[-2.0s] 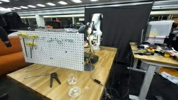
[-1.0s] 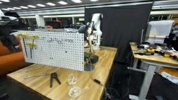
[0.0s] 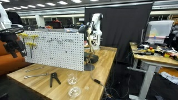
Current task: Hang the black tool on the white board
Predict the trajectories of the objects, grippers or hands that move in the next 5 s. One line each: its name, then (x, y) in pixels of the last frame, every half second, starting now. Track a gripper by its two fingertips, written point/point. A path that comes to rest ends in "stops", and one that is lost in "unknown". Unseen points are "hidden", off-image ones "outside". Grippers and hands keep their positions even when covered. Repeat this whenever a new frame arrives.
gripper: (24, 56)/(16, 57) (31, 63)/(20, 66) (42, 66)/(32, 69) (41, 65)/(31, 68) (46, 68)/(37, 70) (54, 72)/(44, 74) (55, 73)/(46, 75) (54, 76)/(44, 79) (57, 77)/(47, 80) (57, 78)/(47, 80) (59, 74)/(49, 77)

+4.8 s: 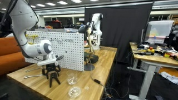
black crimping pliers: (54, 79) (54, 79) (54, 79) (54, 79) (53, 79) (51, 79) (53, 74) (54, 70) (52, 65) (50, 61) (48, 60)
gripper: (58, 76)/(48, 79) (56, 76)/(46, 79) (54, 80)/(43, 82) (54, 80)/(48, 81) (54, 80)/(48, 81) (50, 81)/(48, 82) (52, 80)/(50, 80) (51, 71)/(50, 71) (49, 67)/(48, 67) (48, 63)/(47, 63) (45, 59)/(44, 59)

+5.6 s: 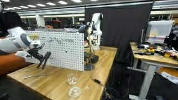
black crimping pliers: (45, 60) (46, 59) (43, 56) (41, 56) (40, 55) (40, 53) (40, 51) (41, 49) (41, 47) (42, 46) (43, 48)
gripper: (43, 62)/(42, 61) (44, 60)/(43, 60) (41, 58)/(40, 58) (38, 59)/(37, 59) (38, 59)/(37, 59) (39, 55)/(38, 55) (38, 53)/(37, 53) (38, 49)/(37, 49) (40, 48)/(39, 48) (40, 48)/(39, 48) (41, 51)/(40, 51)

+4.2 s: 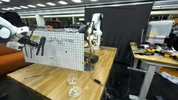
black crimping pliers: (41, 46) (43, 47) (44, 48) (45, 48) (46, 48) (47, 48) (47, 48) (48, 48) (49, 49) (50, 49) (51, 49)
gripper: (40, 48)/(39, 48) (40, 50)/(39, 50) (42, 51)/(41, 51) (44, 51)/(43, 50) (46, 51)/(45, 50) (45, 51)/(44, 50) (46, 50)/(45, 50) (47, 51)/(46, 51) (47, 51)/(46, 51) (49, 51)/(47, 51) (49, 52)/(46, 52)

